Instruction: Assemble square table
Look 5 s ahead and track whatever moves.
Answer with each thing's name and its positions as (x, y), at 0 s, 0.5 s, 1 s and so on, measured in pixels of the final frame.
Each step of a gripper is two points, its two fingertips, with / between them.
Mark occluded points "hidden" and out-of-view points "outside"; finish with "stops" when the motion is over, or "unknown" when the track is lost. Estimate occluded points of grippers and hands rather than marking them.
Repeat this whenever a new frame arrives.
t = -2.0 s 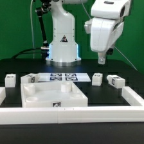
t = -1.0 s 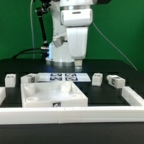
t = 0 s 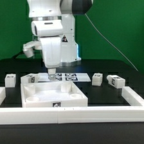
white square tabletop: (53, 96) (53, 96) (53, 96) (51, 96) (50, 96) (58, 97) (83, 97) (92, 98) (99, 98) (102, 99) (102, 99)
gripper: (53, 78)/(50, 73) (50, 83)/(48, 77) (50, 92)/(48, 84) (49, 90)/(49, 88) (49, 89)/(49, 88) (57, 89)/(57, 89) (77, 89)/(77, 89) (87, 90)/(87, 89) (94, 90)/(93, 90) (97, 91)/(96, 90) (98, 91)/(94, 84)

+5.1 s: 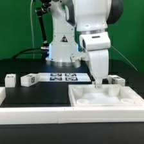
gripper: (98, 89)/(95, 82) (99, 81)/(96, 76) (100, 79)/(104, 74) (102, 79)/(114, 74) (106, 79)/(123, 74) (107, 80)/(125, 75) (114, 76)/(130, 71) (111, 73)/(128, 68) (111, 74)/(128, 69) (111, 75)/(127, 70) (112, 78)/(128, 73)

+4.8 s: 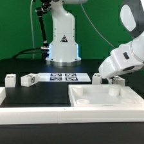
white table leg with tags: (116, 81) (116, 81) (116, 81) (117, 81) (118, 79) (117, 72) (118, 71) (111, 64) (107, 58) (105, 54) (105, 60)
gripper: (112, 78)/(128, 73) (112, 80)/(128, 76) (113, 83)/(128, 79) (114, 83)/(127, 79) (118, 82)/(125, 80) (116, 74)/(123, 71) (118, 71)/(125, 69) (106, 60)/(114, 58) (106, 63)/(113, 61) (100, 50)/(109, 49) (103, 56)/(111, 55)

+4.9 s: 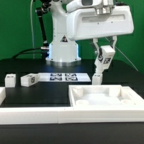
white table leg with tags: (105, 59) (107, 63) (115, 68) (123, 72) (127, 75) (129, 79) (129, 82) (129, 83) (130, 84) (131, 87) (130, 88)
gripper: (101, 55)/(110, 53) (103, 58)/(111, 57) (123, 63)/(131, 61) (120, 66)/(128, 64) (129, 70)/(137, 67) (120, 73)/(129, 72) (124, 75)/(133, 74) (122, 77)/(131, 75) (125, 77)/(134, 75) (126, 81)/(134, 79) (124, 82)/(133, 80)

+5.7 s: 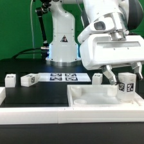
gripper: (117, 84)/(136, 81) (116, 79)/(135, 76) (118, 76)/(137, 72) (120, 76)/(138, 68) (119, 78)/(139, 70) (118, 80)/(138, 73) (122, 82)/(143, 75) (116, 84)/(136, 77) (120, 84)/(132, 80) (122, 84)/(132, 81) (120, 83)/(132, 81)

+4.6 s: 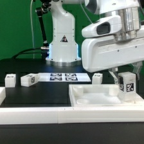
gripper: (122, 84)/(132, 81) (120, 83)/(132, 81) (121, 82)/(132, 82) (123, 82)/(133, 83) (117, 83)/(143, 82) (116, 84)/(143, 81) (121, 84)/(143, 79) (123, 84)/(139, 78) (127, 83)/(135, 80) (125, 83)/(135, 81) (120, 81)/(132, 80)

